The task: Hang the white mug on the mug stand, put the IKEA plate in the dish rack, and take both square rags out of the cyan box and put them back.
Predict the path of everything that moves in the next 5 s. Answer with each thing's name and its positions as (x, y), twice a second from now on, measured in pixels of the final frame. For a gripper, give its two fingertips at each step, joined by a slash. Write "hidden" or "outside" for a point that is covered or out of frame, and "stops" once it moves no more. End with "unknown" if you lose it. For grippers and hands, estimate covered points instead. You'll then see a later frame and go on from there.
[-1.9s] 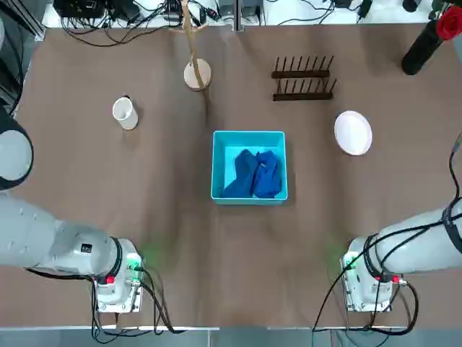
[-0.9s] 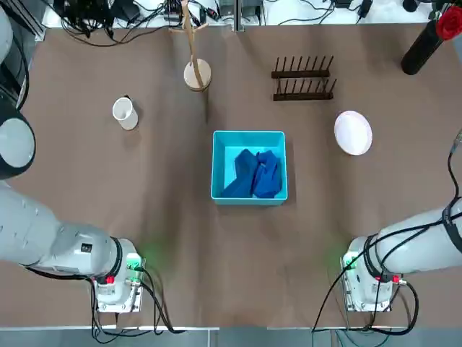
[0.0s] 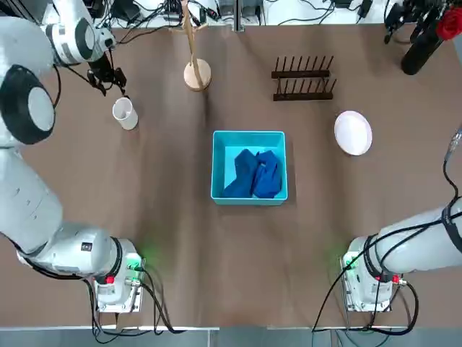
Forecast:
white mug: (126, 114) (126, 114) (125, 114) (126, 107) (131, 77) (146, 50) (156, 42) (161, 43) (164, 44) (168, 45) (172, 46)
pale pink plate: (353, 133) (353, 133) (353, 133) (353, 133) (353, 133) (354, 133) (355, 132) (355, 129) (359, 111) (365, 84) (365, 64)
left gripper: (105, 95)/(124, 94) (105, 109)/(123, 107) (111, 120)/(120, 116) (116, 112)/(119, 110) (121, 81)/(123, 79) (136, 56)/(138, 53) (146, 48)/(149, 45) (152, 50)/(154, 47) (156, 51)/(159, 48) (160, 52)/(163, 49) (165, 53)/(167, 50)
right gripper: (386, 43)/(412, 43) (378, 82)/(400, 81) (373, 109)/(393, 107) (369, 120)/(387, 120) (367, 126)/(384, 124) (367, 128)/(378, 127) (368, 129)/(374, 128) (370, 124)/(373, 124) (371, 99)/(375, 100) (372, 64)/(376, 65) (368, 41)/(372, 41)

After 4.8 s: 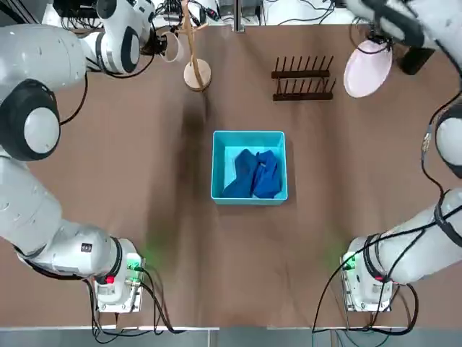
pale pink plate: (368, 67) (361, 60) (353, 53) (346, 52) (341, 56) (338, 60) (336, 63) (334, 66) (333, 67) stops
left gripper: (163, 53)/(166, 50) (167, 52)/(170, 49) (172, 50)/(176, 43) (171, 44)/(175, 32) (145, 33)/(153, 23) (120, 22)/(134, 14) outside outside outside outside outside
right gripper: (373, 43)/(377, 43) (361, 38)/(365, 38) (350, 33)/(354, 34) (341, 33)/(345, 33) (336, 38)/(340, 39) (333, 42)/(337, 43) (331, 46)/(335, 47) (329, 49)/(333, 50) (328, 51)/(332, 52) stops

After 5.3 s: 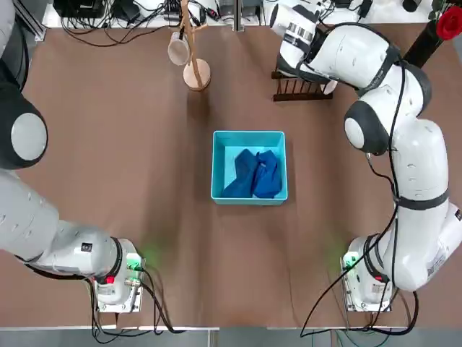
left gripper: outside outside (121, 20)/(144, 25) (155, 66)/(176, 76) (187, 105)/(204, 115) (212, 133)/(224, 138) (237, 161)/(244, 160) (242, 159)/(247, 158) (242, 150)/(246, 149) (242, 146)/(246, 144) (243, 158)/(249, 155)
right gripper: (324, 53)/(332, 54) (316, 49)/(333, 51) (321, 26)/(342, 26) outside outside outside outside outside outside (388, 16)/(417, 16) (379, 22)/(408, 22)

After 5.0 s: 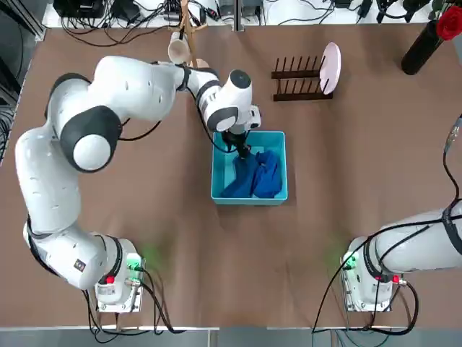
dark blue rag: (242, 176) (242, 176) (242, 176) (242, 176) (241, 177) (240, 178) (239, 177) (239, 173) (227, 153) (209, 122) (191, 91)
left gripper: (243, 158)/(249, 155) (244, 164)/(249, 161) (243, 149)/(246, 147) (241, 126)/(245, 124) (241, 146)/(246, 144) (241, 167)/(247, 165) (241, 171)/(246, 169) (242, 159)/(246, 157) (228, 133)/(231, 131) (203, 97)/(207, 96) (178, 61)/(182, 60)
right gripper: (379, 22)/(408, 22) (380, 22)/(409, 22) (380, 23)/(409, 22) (378, 24)/(407, 23) (376, 26)/(404, 25) (373, 28)/(402, 27) (373, 29)/(401, 28) (373, 29)/(401, 28) (368, 32)/(395, 30) (359, 37)/(385, 32) (351, 41)/(375, 35)

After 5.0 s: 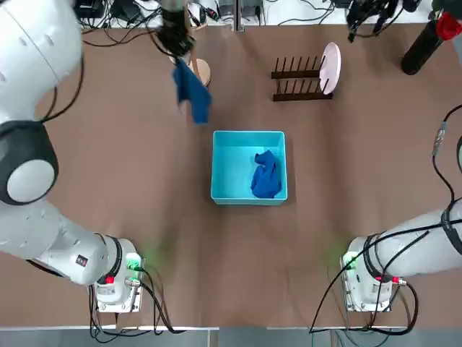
dark blue rag: (191, 91) (169, 96) (147, 101) (142, 106) (151, 109) (158, 110) (159, 110) (156, 110) (142, 108) (124, 112) (106, 115)
bright blue rag: (266, 175) (266, 175) (266, 175) (266, 175) (266, 175) (266, 176) (266, 177) (268, 170) (284, 139) (308, 132) (331, 124)
left gripper: (178, 61)/(182, 60) (152, 73)/(155, 71) (125, 84)/(128, 82) (127, 92)/(130, 91) (143, 98)/(147, 97) (145, 100)/(159, 100) (147, 101)/(162, 100) (149, 100)/(153, 99) (133, 98)/(138, 97) (118, 100)/(122, 98) (102, 102)/(106, 100)
right gripper: (351, 41)/(375, 35) (317, 80)/(342, 76) (284, 119)/(309, 118) (266, 144)/(289, 145) (260, 158)/(280, 159) (260, 165)/(273, 165) (263, 166)/(268, 166) (269, 153)/(272, 154) (289, 118)/(293, 119) (313, 110)/(317, 111) (337, 103)/(340, 104)

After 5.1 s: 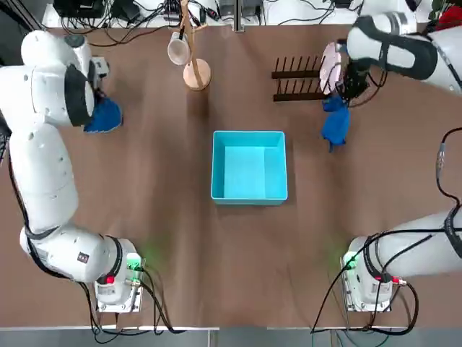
dark blue rag: (103, 116) (131, 124) (148, 140) (109, 145) (79, 129) (100, 111) (140, 120) (180, 128) (214, 142) (231, 160) (235, 169)
bright blue rag: (336, 122) (351, 126) (376, 133) (370, 137) (351, 139) (339, 138) (357, 125) (375, 112) (381, 92) (364, 74) (346, 76)
left gripper: (99, 102)/(103, 100) (125, 112)/(129, 110) (147, 127)/(151, 124) (100, 129)/(105, 127) (68, 111)/(72, 109) (90, 91)/(94, 89) (133, 98)/(137, 96) (175, 104)/(179, 103) (211, 118)/(215, 117) (220, 131)/(231, 131) (212, 129)/(233, 131)
right gripper: (341, 101)/(345, 103) (359, 110)/(362, 112) (388, 119)/(391, 121) (371, 124)/(374, 126) (339, 124)/(342, 126) (330, 122)/(333, 124) (355, 109)/(358, 110) (380, 95)/(383, 96) (390, 72)/(394, 73) (371, 50)/(375, 51) (354, 49)/(358, 51)

